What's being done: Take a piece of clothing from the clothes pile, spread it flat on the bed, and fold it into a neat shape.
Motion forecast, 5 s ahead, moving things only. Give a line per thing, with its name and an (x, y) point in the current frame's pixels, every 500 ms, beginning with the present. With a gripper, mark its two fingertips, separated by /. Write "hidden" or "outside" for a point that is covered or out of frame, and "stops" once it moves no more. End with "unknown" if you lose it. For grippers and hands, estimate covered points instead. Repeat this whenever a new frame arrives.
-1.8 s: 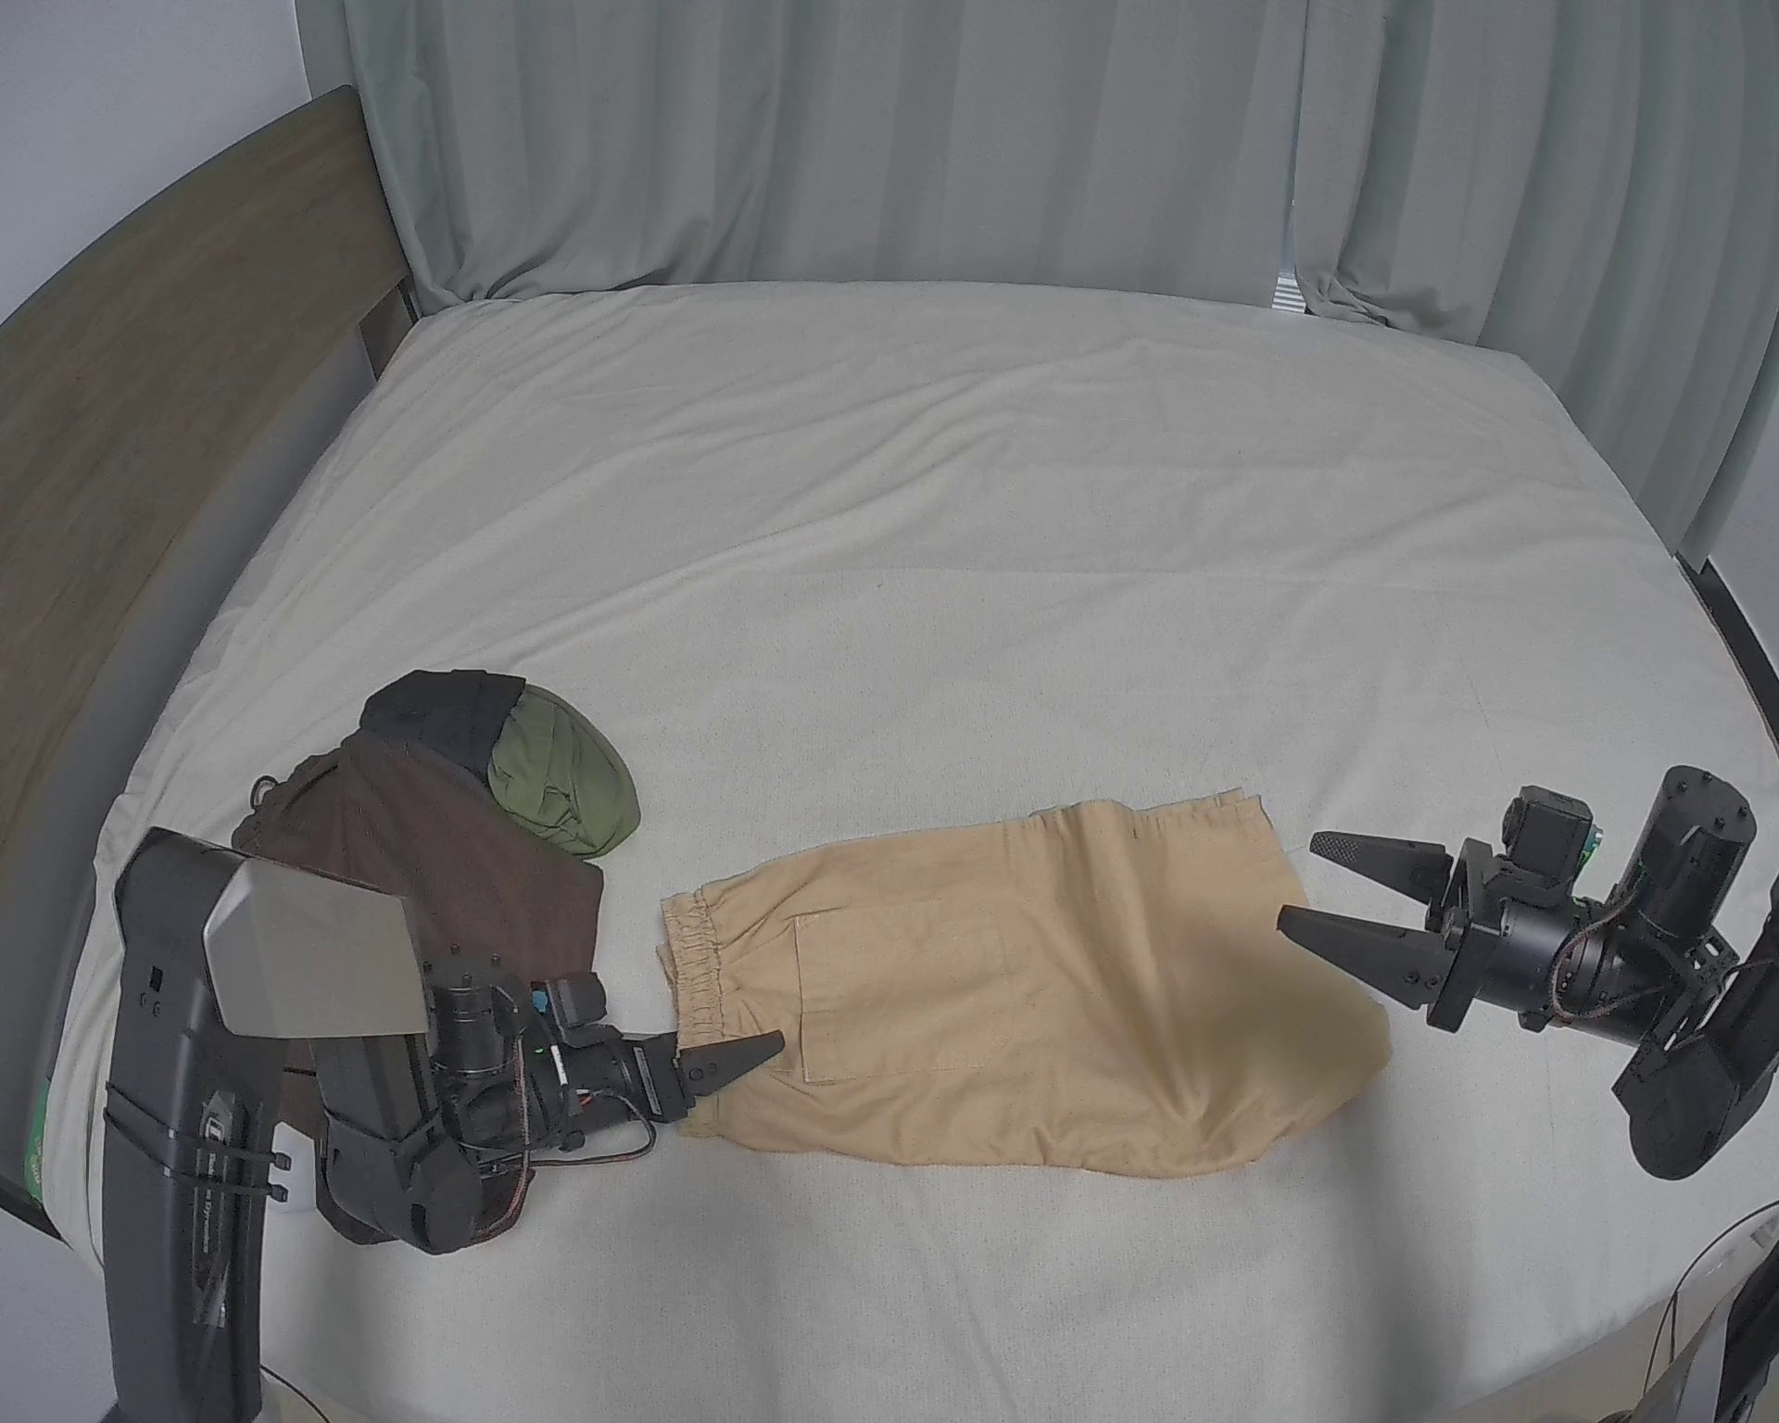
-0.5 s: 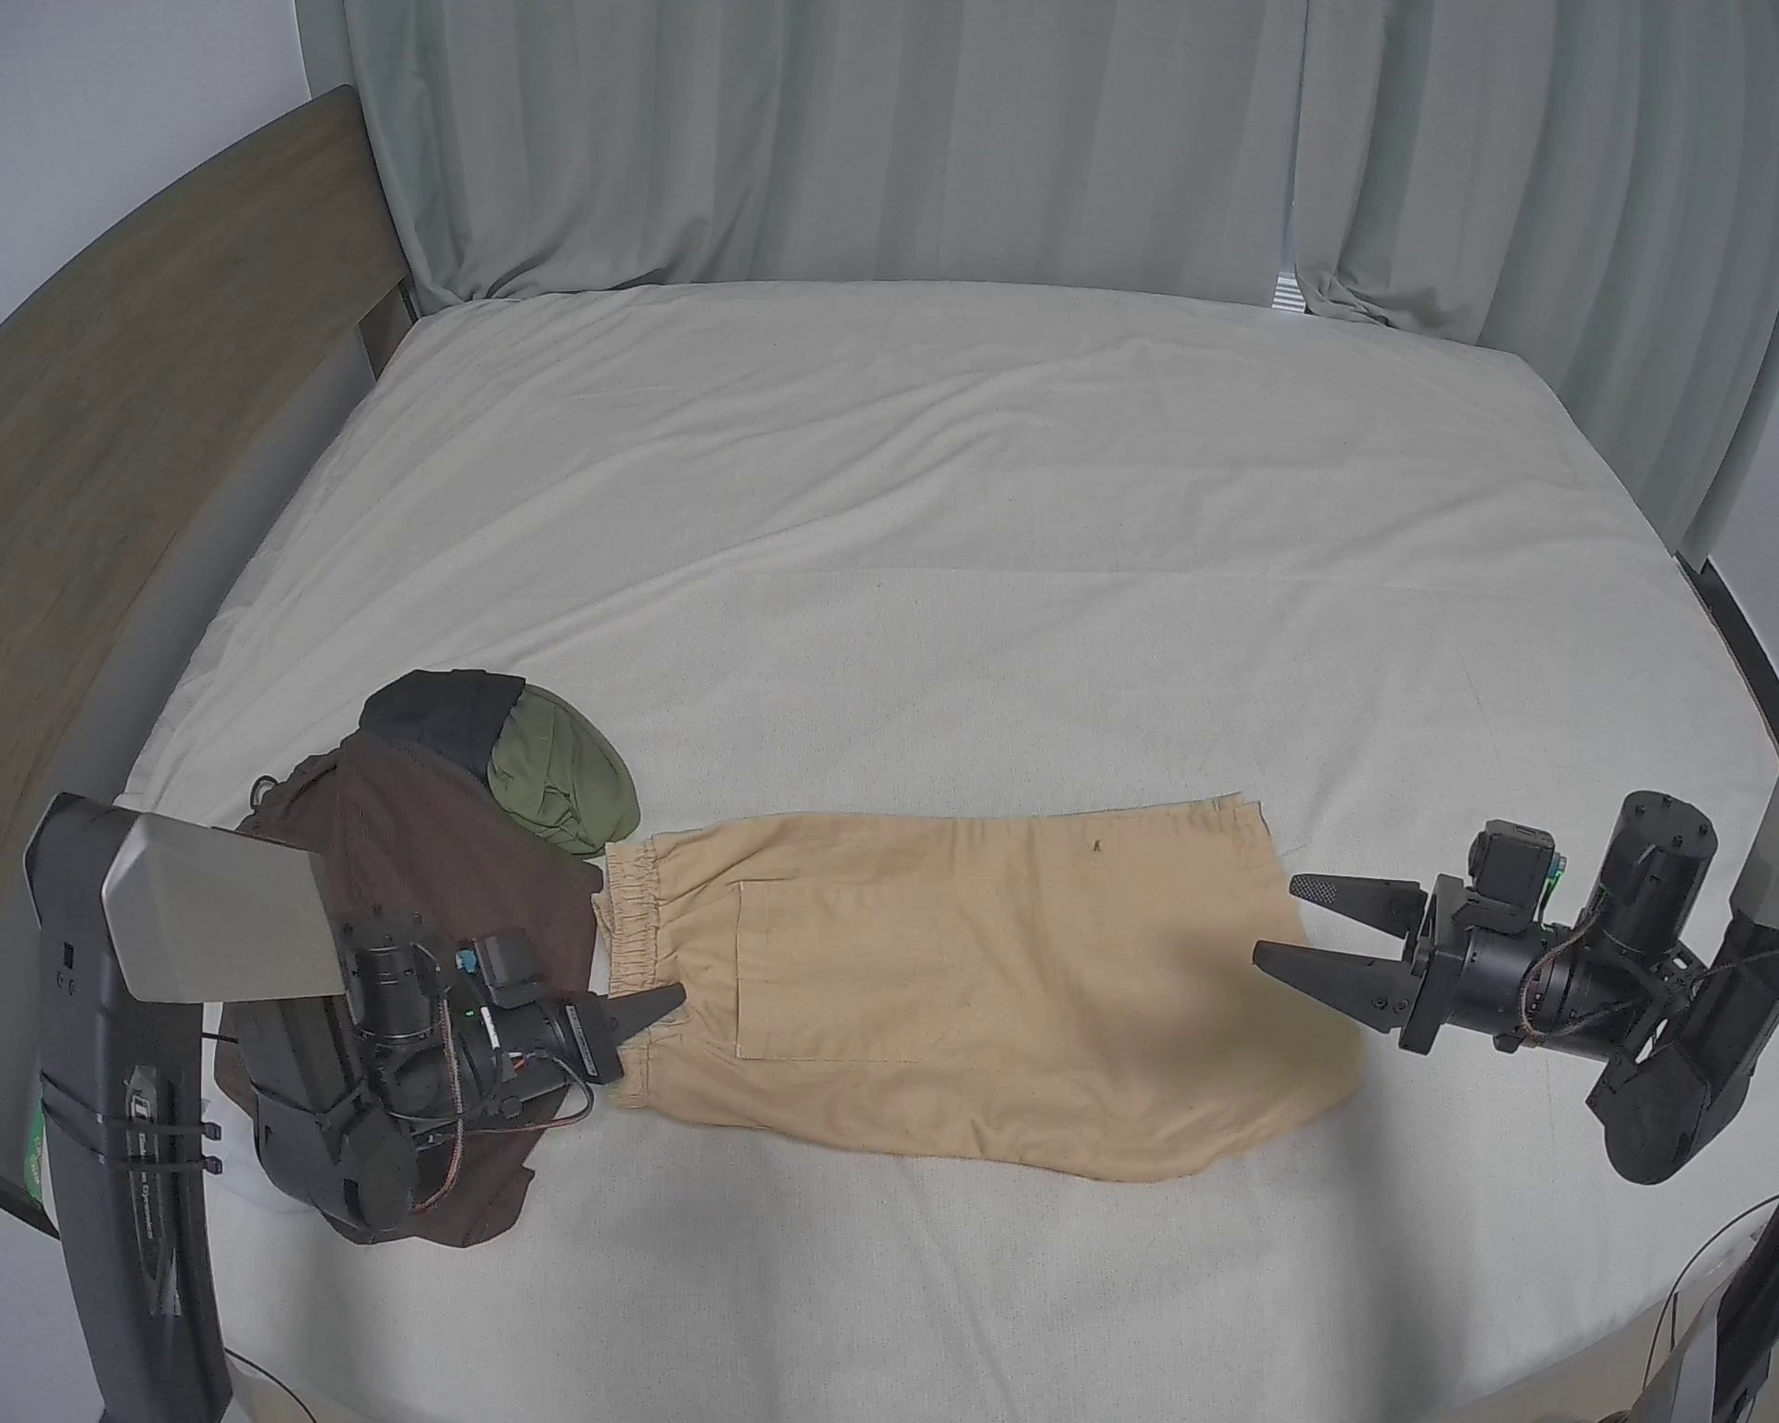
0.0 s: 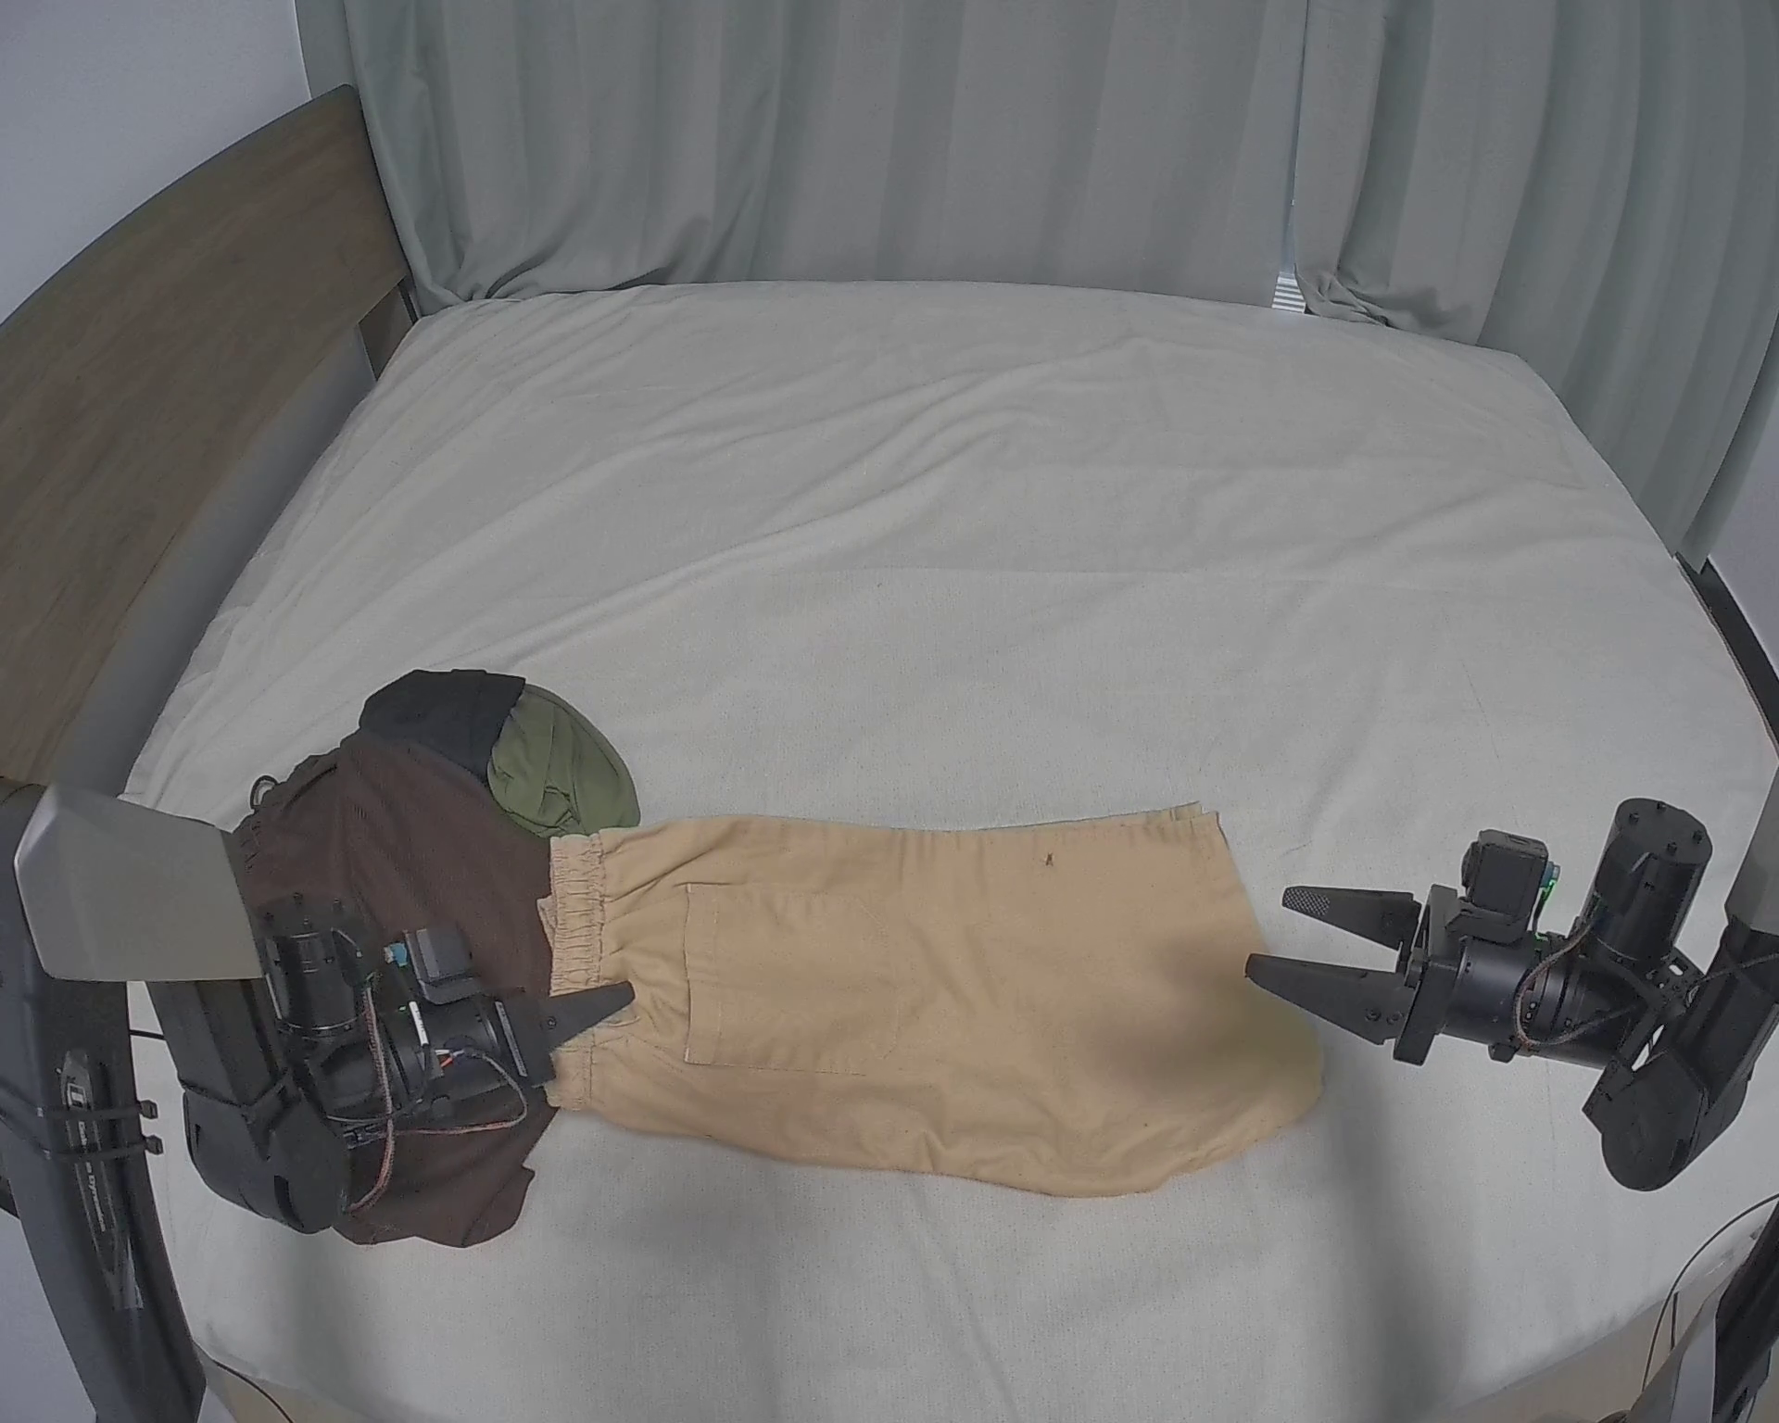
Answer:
tan shorts: (942, 998) (917, 1006) (898, 1012) (868, 1020) (838, 1028) (838, 1028) (860, 1021) (892, 1015) (931, 1016) (971, 1017) (987, 1028)
robot's left gripper: (616, 986)/(625, 986) (592, 993)/(601, 994) (570, 997)/(579, 998) (525, 1005)/(533, 1006) (490, 995)/(497, 996) (535, 980)/(542, 982) (597, 961)/(606, 963) (681, 943)/(690, 945) (757, 912)/(768, 913) (883, 908)/(895, 908) (954, 955)/(966, 955)
robot's right gripper: (1253, 956)/(1292, 889) (1252, 958)/(1290, 891) (1252, 957)/(1290, 890) (1249, 963)/(1289, 893) (1243, 970)/(1282, 900) (1242, 974)/(1281, 904) (1242, 974)/(1281, 904) (1246, 969)/(1286, 900) (1250, 961)/(1290, 893) (1266, 938)/(1306, 875) (1279, 912)/(1321, 854)

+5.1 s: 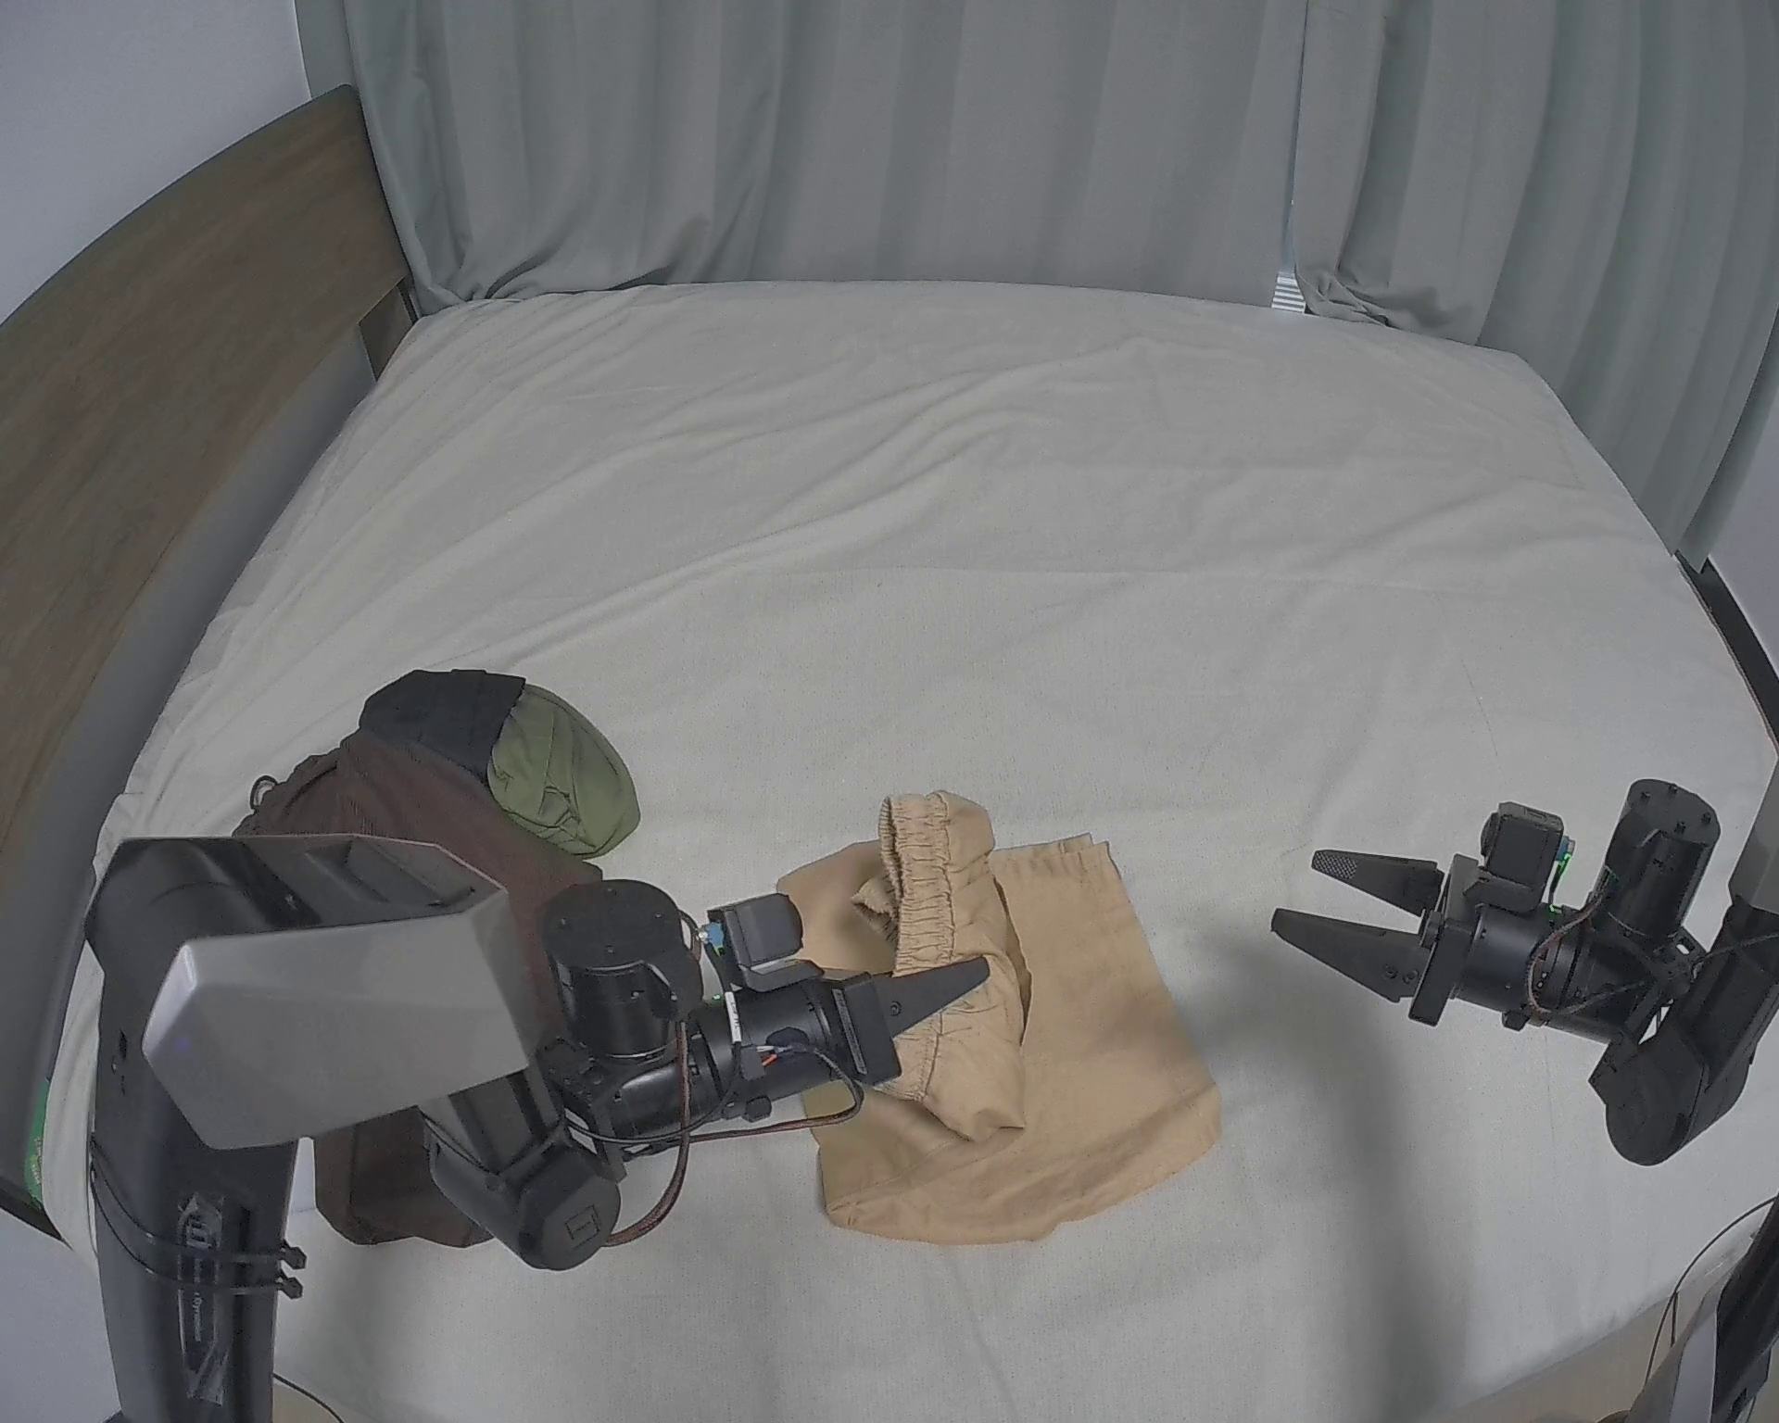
robot's left gripper: (966, 962)/(978, 962) (993, 991)/(1010, 992) (947, 999)/(1037, 1006) (875, 974)/(970, 993) (707, 887)/(799, 951) (575, 808)/(649, 905) (508, 831)/(585, 966) (515, 875)/(584, 1018) (515, 877)/(584, 1024) stops
robot's right gripper: (1280, 911)/(1321, 853) (1280, 910)/(1321, 852) (1278, 913)/(1320, 855) (1270, 928)/(1312, 868) (1265, 940)/(1307, 881) (1247, 981)/(1293, 920) (1204, 1051)/(1266, 1006) (1168, 1105)/(1231, 1076) (1110, 1124)/(1175, 1102) (1109, 1125)/(1146, 1113) (1115, 1127)/(1127, 1123)

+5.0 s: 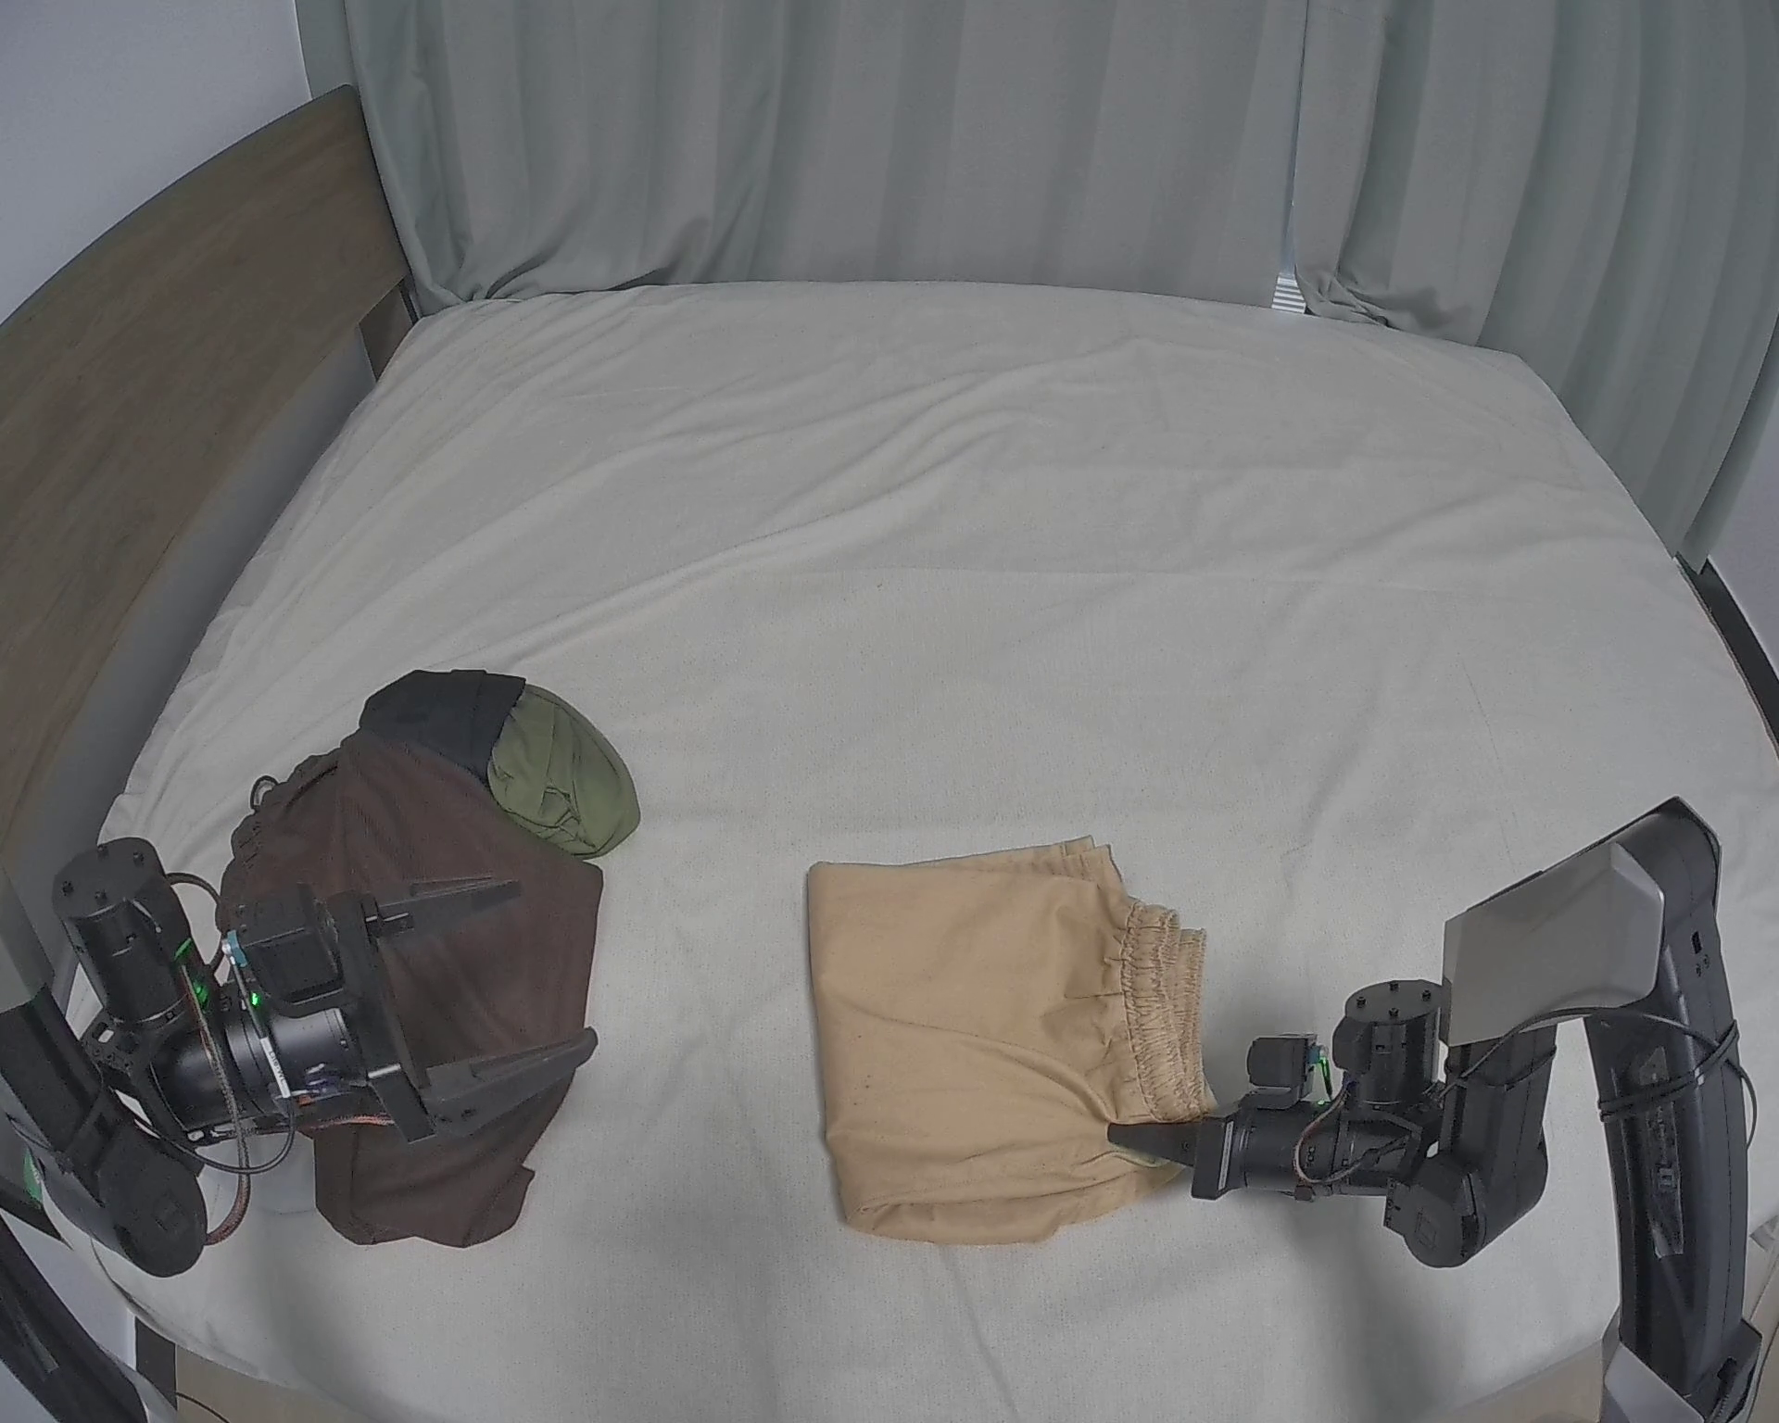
tan shorts: (1006, 1042) (996, 1009) (986, 976) (976, 942) (966, 801) (967, 690) (980, 642) (1006, 599) (1038, 595) (1016, 734) (1010, 784)
robot's left gripper: (516, 885)/(586, 1033) (514, 885)/(583, 1036) (513, 891)/(582, 1042) (517, 900)/(581, 1057) (519, 909)/(580, 1073) (521, 916)/(581, 1080) (523, 926)/(583, 1090) (526, 932)/(585, 1095) (538, 949)/(596, 1111) stops
robot's right gripper: (1115, 1127)/(1127, 1123) (1111, 1084)/(1122, 1078) (1085, 1020)/(1096, 1012) (1071, 901)/(1080, 895) (1059, 741)/(1066, 740) (1056, 611)/(1062, 615) (1056, 573)/(1062, 578) (1068, 533)/(1074, 539) (1098, 539)/(1105, 545) (1082, 744)/(1090, 747) (1065, 862)/(1073, 864)

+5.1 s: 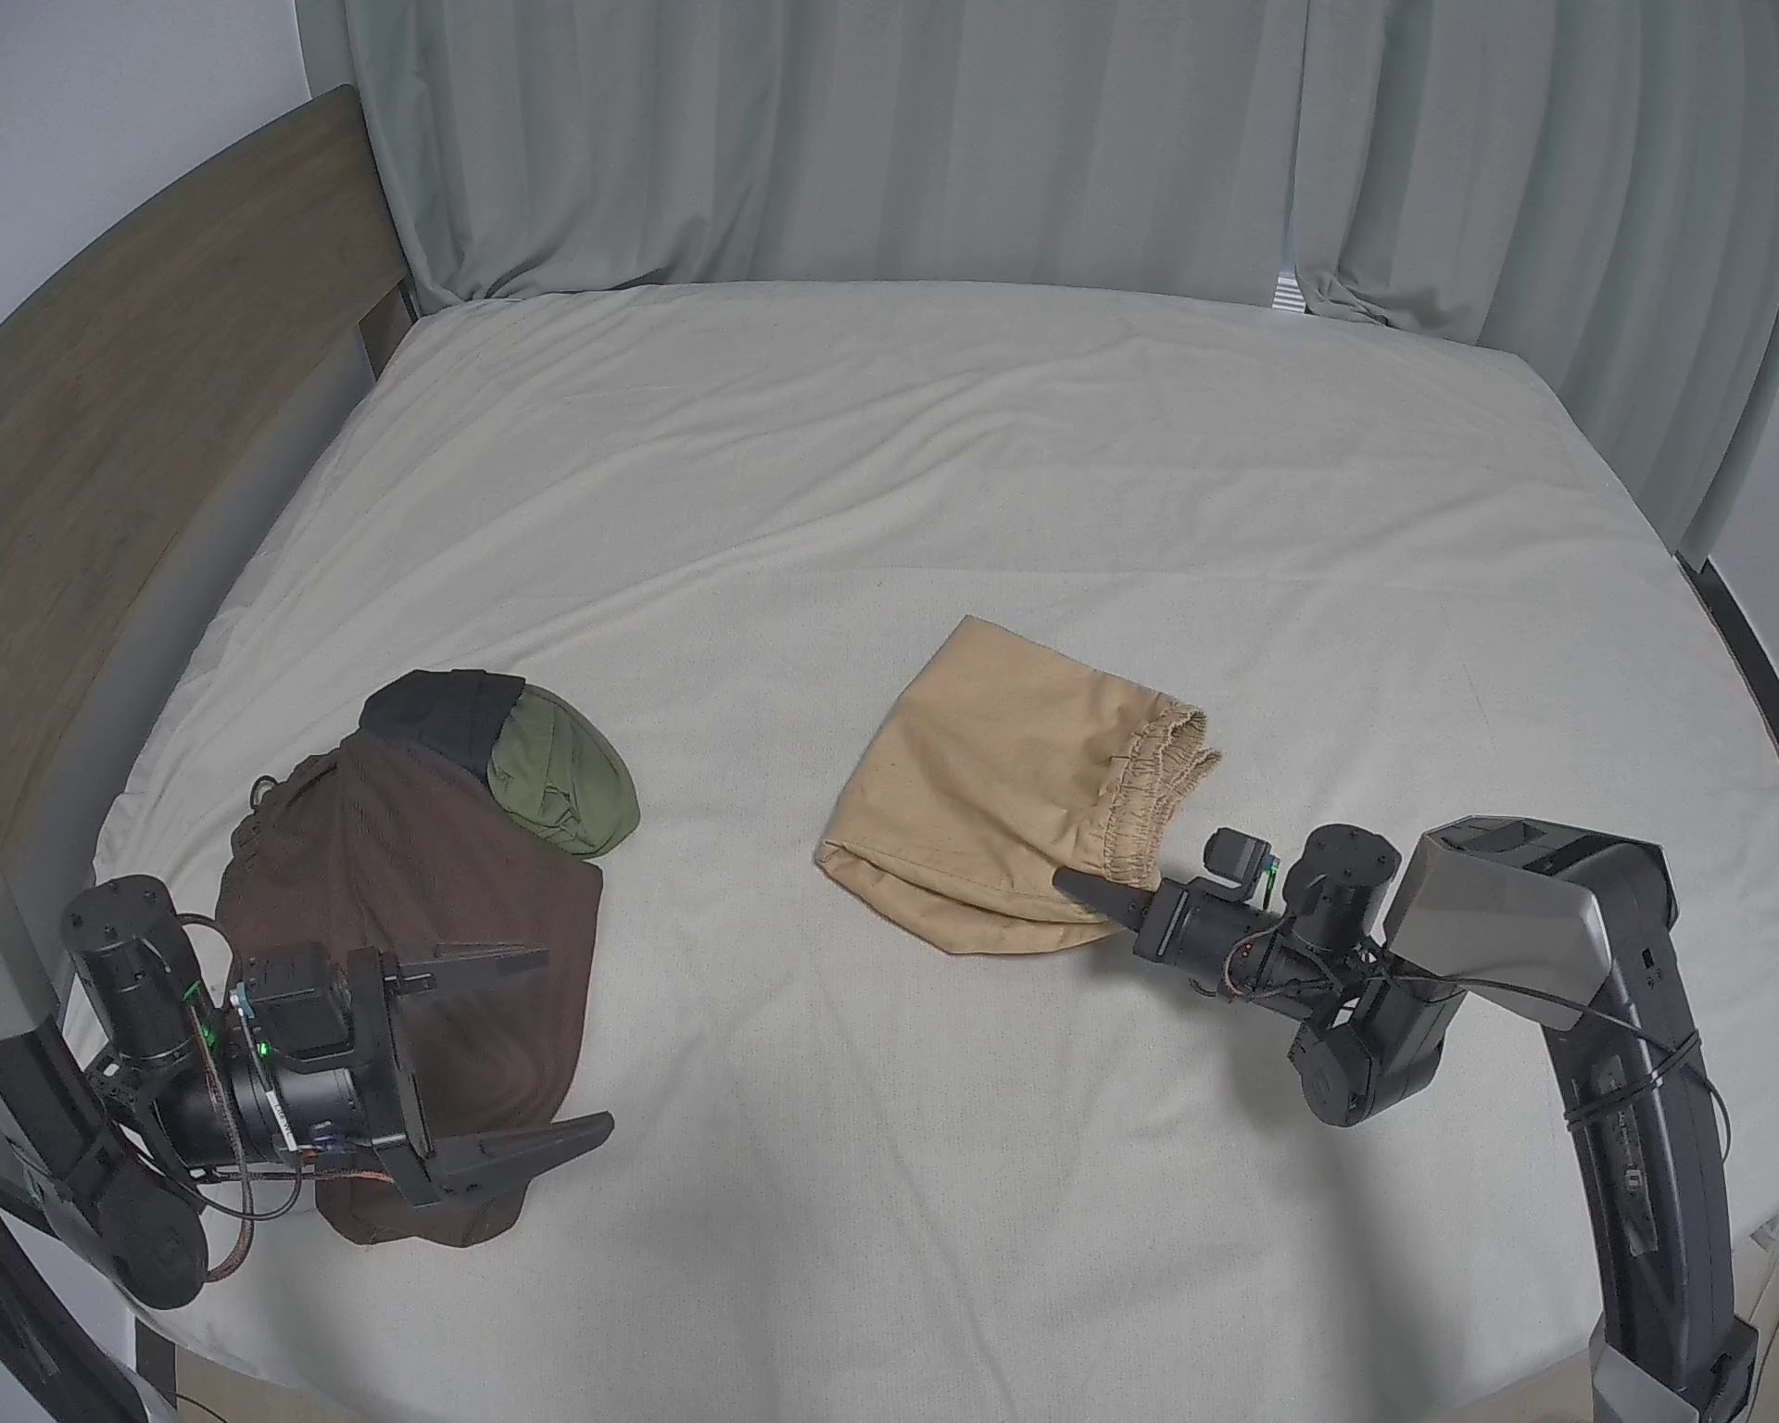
robot's left gripper: (545, 954)/(603, 1118) (545, 951)/(602, 1116) (544, 950)/(601, 1115) (544, 952)/(602, 1117) (557, 960)/(612, 1129) (570, 952)/(623, 1128) (604, 974)/(652, 1199) (619, 1123)/(653, 1392) (443, 1140)/outside (254, 1172)/outside (158, 1210)/(312, 1382)
robot's right gripper: (1062, 870)/(1070, 872) (1038, 935)/(1087, 940) (1026, 975)/(1075, 970) (1059, 773)/(1096, 787) (1079, 815)/(1118, 830) (1120, 794)/(1158, 811) (1325, 721)/(1357, 707) (1636, 849)/(1644, 767) (1728, 1230)/(1758, 1040) (1705, 1162)/outside (1678, 1186)/(1771, 1119)

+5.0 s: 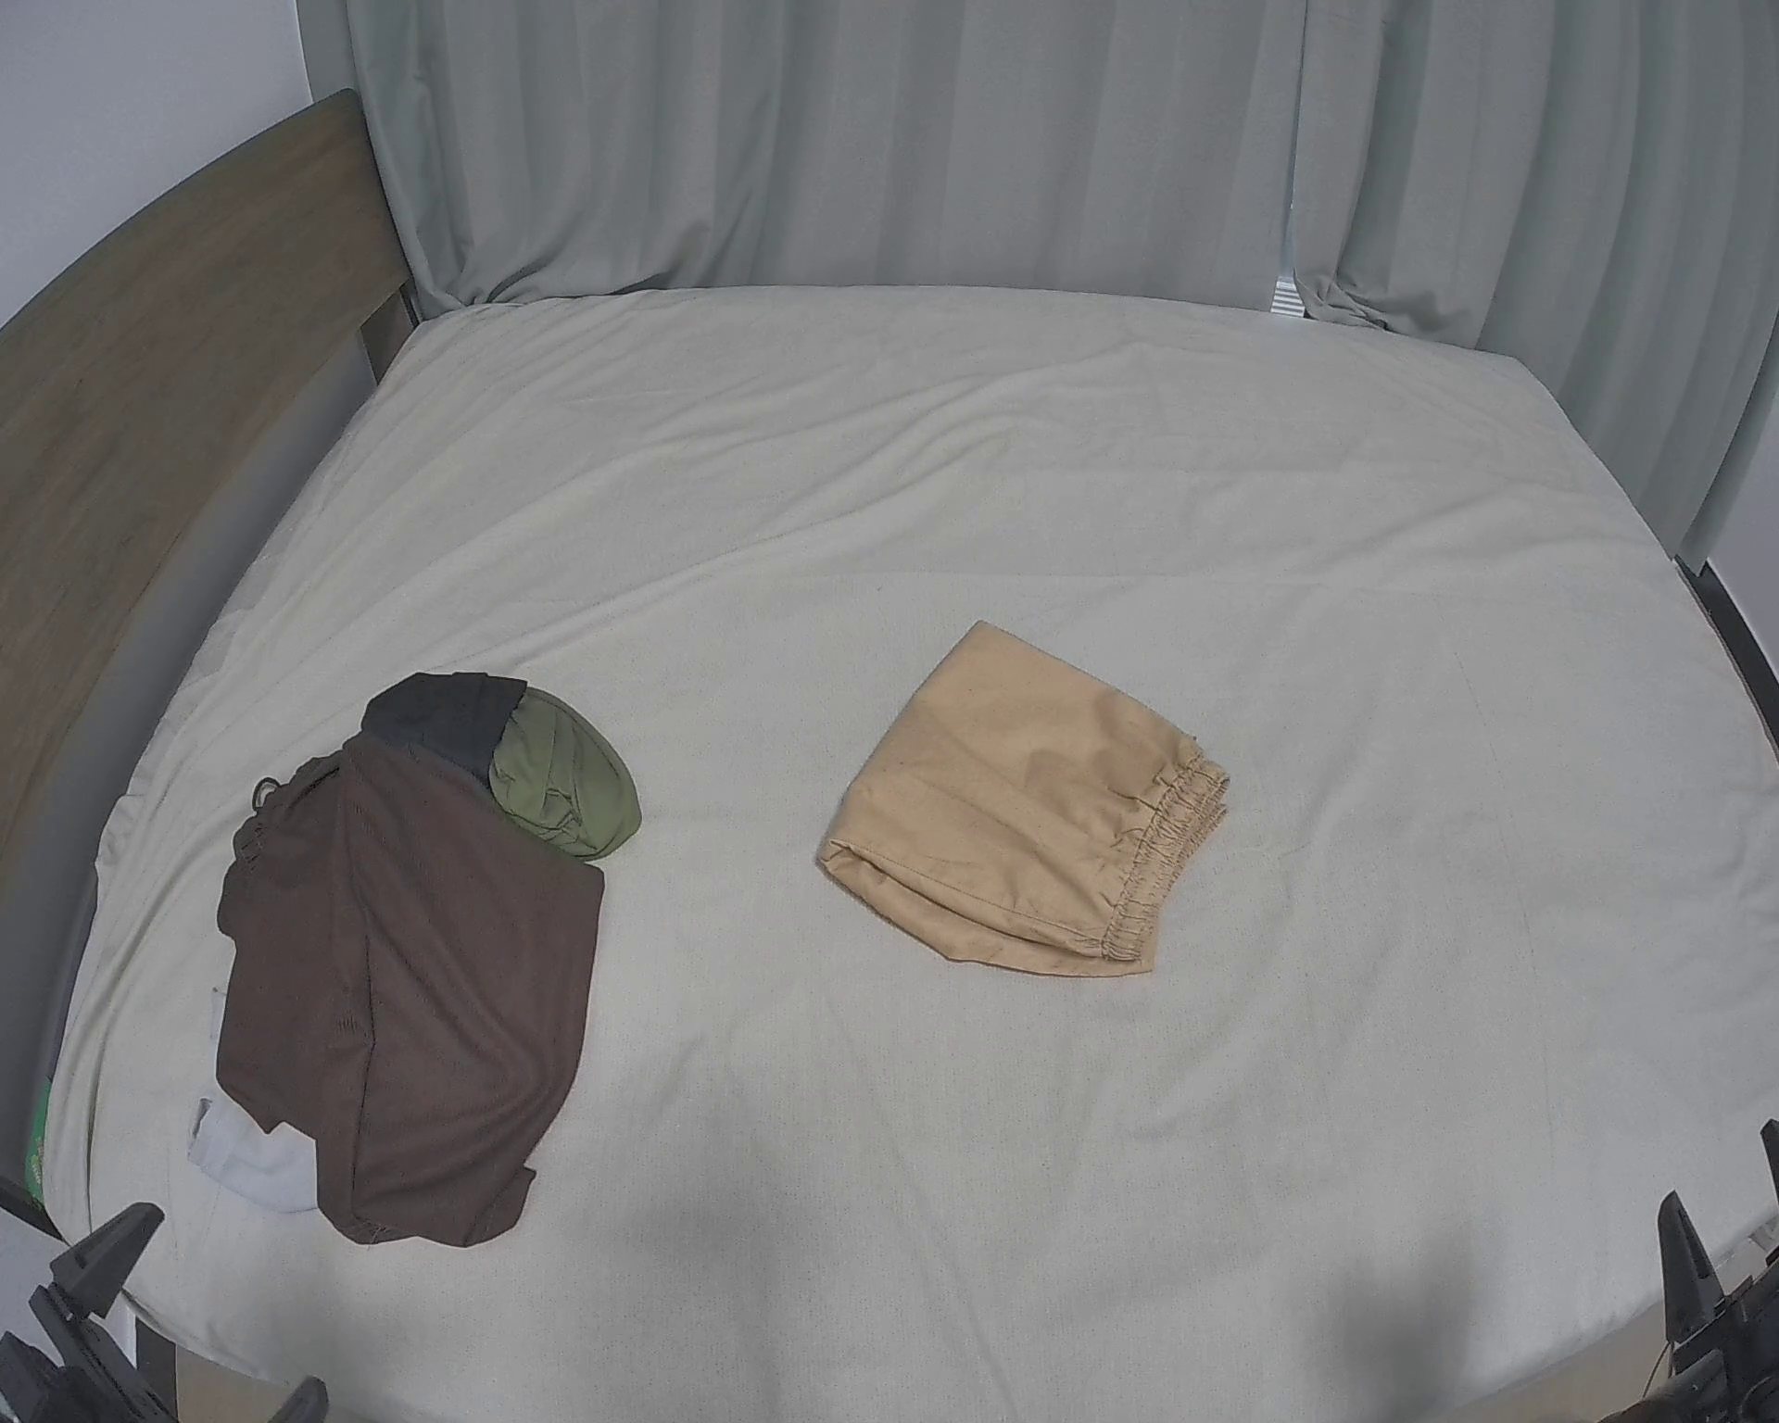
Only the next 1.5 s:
robot's left gripper: (158, 1210)/(312, 1382) (71, 1168)/(211, 1265) (85, 1188)/(202, 1262) (105, 1190)/(227, 1294)

